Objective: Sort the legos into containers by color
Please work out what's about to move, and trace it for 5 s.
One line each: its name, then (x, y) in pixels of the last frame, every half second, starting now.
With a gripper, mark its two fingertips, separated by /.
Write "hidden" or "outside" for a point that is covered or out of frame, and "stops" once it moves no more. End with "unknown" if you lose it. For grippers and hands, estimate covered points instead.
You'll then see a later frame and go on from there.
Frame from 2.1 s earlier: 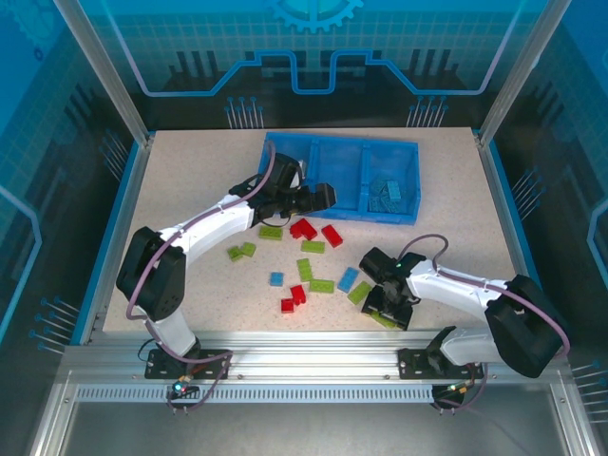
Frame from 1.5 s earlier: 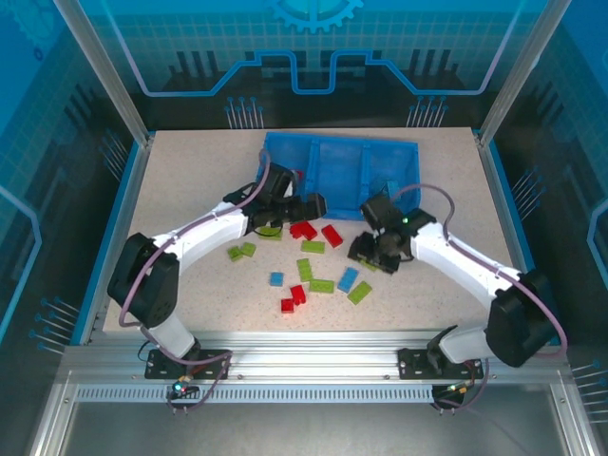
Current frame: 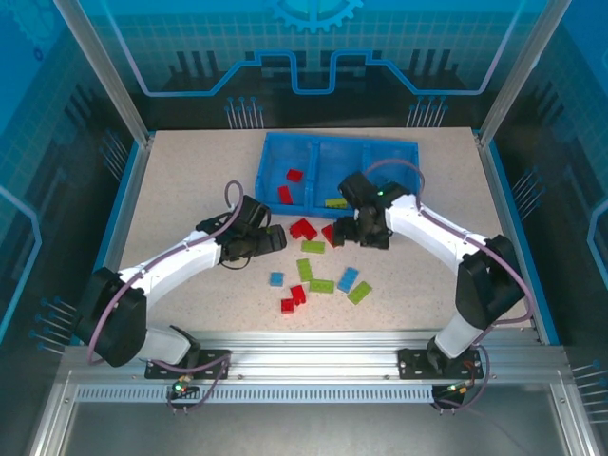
long blue brick: (348, 279) (348, 279) (347, 280) (343, 273) (377, 207) (389, 187) stops
robot's left gripper: (246, 248)/(277, 240) (242, 252)/(274, 244) (242, 252)/(274, 243) (239, 253)/(271, 244) (239, 255)/(271, 246) (251, 271)/(282, 267) (260, 277)/(286, 275) (261, 277)/(277, 276) (274, 270)/(285, 269) (267, 272)/(287, 271) (264, 278)/(284, 279)
robot's right gripper: (341, 241)/(370, 244) (338, 270)/(365, 274) (335, 272)/(356, 276) (339, 263)/(349, 265) (379, 180)/(388, 182) (383, 181)/(399, 183) (379, 181)/(407, 186) (395, 184)/(423, 193) (399, 191)/(428, 201) (398, 203)/(426, 213) (398, 206)/(427, 216)

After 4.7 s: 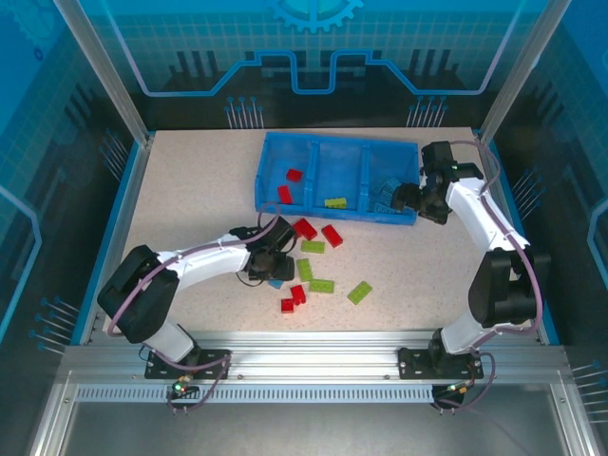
small blue brick: (276, 280) hidden hidden hidden hidden (380, 201) (380, 204) (380, 204) (380, 204) hidden hidden
long green brick: (359, 293) (359, 293) (359, 293) (359, 293) (359, 293) (359, 293) (359, 293) (359, 293) (358, 289) (355, 271) (351, 253)
robot's left gripper: (265, 274)/(286, 274) (265, 279)/(285, 280) (270, 280)/(283, 281) (279, 268)/(290, 269) (345, 194)/(356, 195) (376, 190)/(386, 190) (373, 189)/(400, 184) (338, 182)/(368, 178) (275, 203)/(306, 197) (257, 211)/(288, 203) (237, 222)/(269, 213)
robot's right gripper: (398, 207)/(426, 217) (398, 207)/(427, 217) (398, 208)/(427, 218) (398, 209)/(426, 219) (402, 217)/(430, 229) (405, 224)/(431, 238) (393, 237)/(419, 249) (365, 281)/(392, 297) (353, 284)/(379, 302) (356, 292)/(371, 301) (351, 267)/(360, 271)

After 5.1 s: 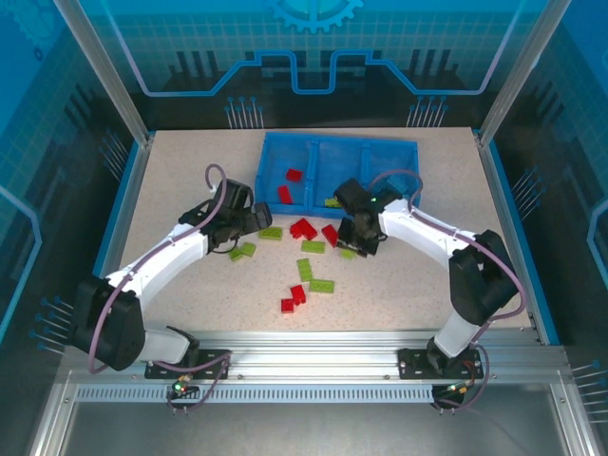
long green brick: (351, 249) (345, 195) (340, 187) (334, 190) (333, 191) stops
small green brick: (235, 254) (235, 254) (235, 254) (235, 254) (235, 254) (235, 255) (235, 256) (240, 243) hidden hidden (337, 184)
small green brick: (248, 249) (248, 249) (248, 249) (248, 249) (248, 249) (263, 257) (274, 263) stops
robot's left gripper: (231, 225)/(262, 215) (219, 250)/(250, 238) (218, 257)/(249, 244) (218, 261)/(244, 245) (221, 262)/(241, 248) (227, 256)/(237, 249) (227, 259)/(236, 252) (229, 256)/(237, 250) (287, 193)/(296, 189) (327, 185)/(337, 182) (317, 185)/(345, 175)
robot's right gripper: (345, 248)/(354, 251) (341, 178)/(350, 180) (335, 179)/(348, 182) (327, 183)/(351, 187) (328, 174)/(354, 180) (329, 179)/(355, 184) (333, 183)/(359, 188) (336, 186)/(363, 190) (344, 198)/(371, 201) (361, 217)/(386, 221) (326, 232)/(351, 226)

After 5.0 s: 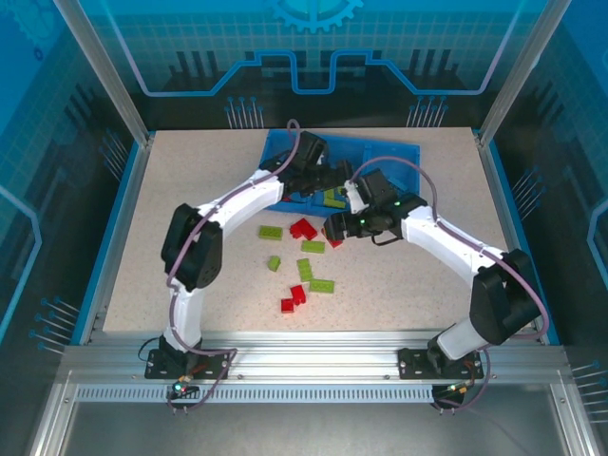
small green brick: (274, 263) (274, 263) hidden hidden hidden hidden (346, 191) hidden hidden hidden hidden
robot's left gripper: (319, 185)/(347, 176) (242, 194)/(267, 175) (206, 237)/(229, 214) (199, 249)/(221, 225) (199, 251)/(221, 227) (216, 264)/(243, 245) (227, 275)/(257, 260) (253, 281)/(286, 272) (275, 285)/(304, 279) (284, 288)/(308, 284) (288, 291)/(309, 288)
robot's right gripper: (330, 231)/(354, 226) (278, 261)/(296, 240) (268, 273)/(280, 251) (271, 272)/(278, 259) (273, 234)/(280, 227) (325, 178)/(334, 176) (328, 190)/(350, 187) (331, 192)/(359, 190) (336, 197)/(365, 195) (340, 198)/(369, 197) (345, 199)/(374, 199)

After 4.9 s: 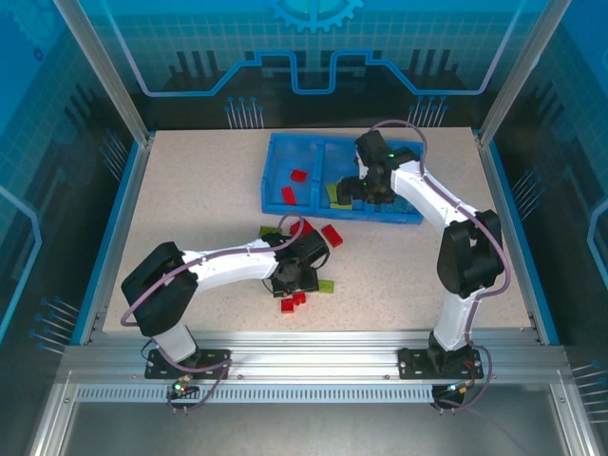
red brick: (298, 294) (298, 294) (296, 279) (289, 238) (290, 187) (295, 189) (305, 181) stops
long red brick: (332, 236) (332, 236) (332, 236) (332, 236) (332, 236) hidden (332, 236) (326, 221) (320, 206) (296, 177) (304, 198)
robot's left gripper: (287, 291)/(309, 288) (288, 294)/(307, 291) (293, 293)/(304, 291) (287, 267)/(298, 265) (282, 184)/(293, 181) (282, 180)/(299, 175) (265, 192)/(295, 180) (235, 244)/(266, 230) (237, 268)/(270, 255) (257, 298)/(291, 290) (272, 303)/(302, 296)
robot's right gripper: (345, 200)/(373, 199) (349, 202)/(377, 202) (350, 201)/(379, 201) (352, 204)/(381, 205) (351, 215)/(379, 215) (330, 238)/(356, 231) (325, 240)/(346, 231) (329, 242)/(341, 236) (325, 222)/(333, 219) (293, 182)/(300, 181) (287, 186)/(309, 184)

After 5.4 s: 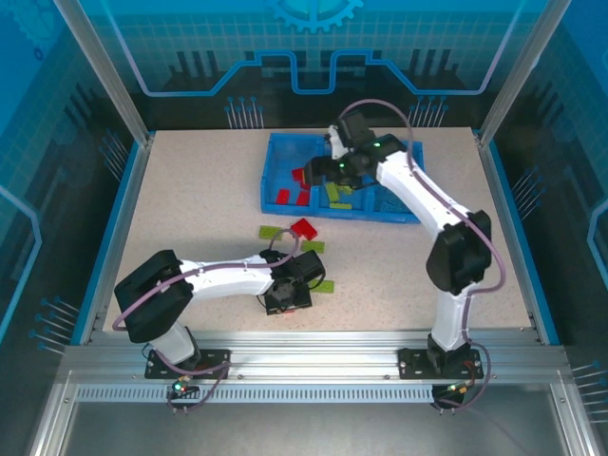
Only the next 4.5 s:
small red brick: (287, 305) (291, 300) (285, 198) (290, 185) (292, 187) stops
long green brick: (321, 286) (321, 286) (321, 286) (321, 286) (321, 286) hidden hidden hidden (343, 195) (349, 198)
robot's left gripper: (279, 308)/(301, 304) (286, 301)/(298, 299) (286, 192)/(298, 188) (285, 186)/(298, 181) (282, 191)/(310, 178) (258, 201)/(285, 184) (236, 223)/(262, 205) (237, 246)/(266, 230) (277, 277)/(310, 270) (290, 281)/(317, 276)
robot's right gripper: (309, 179)/(336, 180) (346, 192)/(374, 195) (342, 222)/(368, 222) (326, 235)/(350, 229) (316, 275)/(334, 257) (317, 299)/(327, 277) (320, 292)/(324, 283) (324, 218)/(330, 213) (337, 195)/(347, 194) (332, 198)/(355, 196)

